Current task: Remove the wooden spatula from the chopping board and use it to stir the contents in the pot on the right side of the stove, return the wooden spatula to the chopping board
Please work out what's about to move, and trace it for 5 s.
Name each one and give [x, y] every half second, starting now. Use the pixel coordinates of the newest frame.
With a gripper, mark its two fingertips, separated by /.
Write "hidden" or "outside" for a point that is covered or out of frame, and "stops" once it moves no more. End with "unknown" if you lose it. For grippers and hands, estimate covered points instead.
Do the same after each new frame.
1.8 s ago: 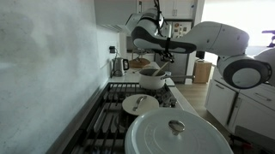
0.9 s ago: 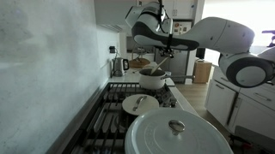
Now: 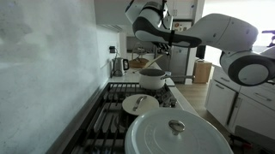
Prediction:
wooden spatula: [151, 62] [153, 59] [155, 55] [157, 53] [161, 53] [165, 55] [168, 58] [169, 61] [170, 65] [170, 67] [169, 68]
gripper: [169, 52]/[168, 55] [169, 49]/[168, 52] [171, 46]/[170, 49] [173, 45]/[172, 48] [176, 46]/[175, 48] [180, 48]/[179, 49] [183, 50]/[183, 51] [184, 54]/[185, 55] [184, 57]/[185, 58] [184, 60]/[184, 61] [182, 61]/[182, 62]

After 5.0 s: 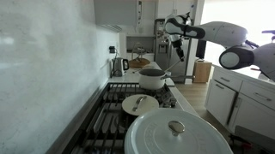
wooden spatula: [169, 68] [168, 69] [167, 72] [166, 73] [166, 74] [165, 75] [165, 75] [164, 76] [164, 77] stops
gripper: [182, 61]/[182, 62] [179, 62]/[180, 63] [178, 65]/[179, 66] [178, 66]/[179, 67] [177, 67]/[178, 68] [177, 69]/[178, 69] [176, 70]/[177, 71] [176, 71]/[177, 72] [175, 72]/[176, 73] [175, 74]/[176, 75] [176, 75]/[176, 76]

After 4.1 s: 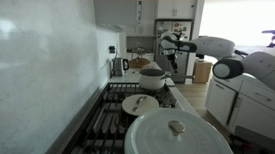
wooden spatula: [164, 77] [164, 78] [164, 79] [164, 80] [164, 82] [165, 84] stops
gripper: [175, 72]/[176, 73] [175, 74]/[176, 75] [176, 75]/[176, 76] [176, 76]/[177, 77] [176, 77]/[177, 78] [176, 75]/[177, 78] [175, 73]/[176, 76] [175, 66]/[175, 69] [174, 57]/[173, 60] [172, 52]/[170, 56] [172, 53]/[170, 56]

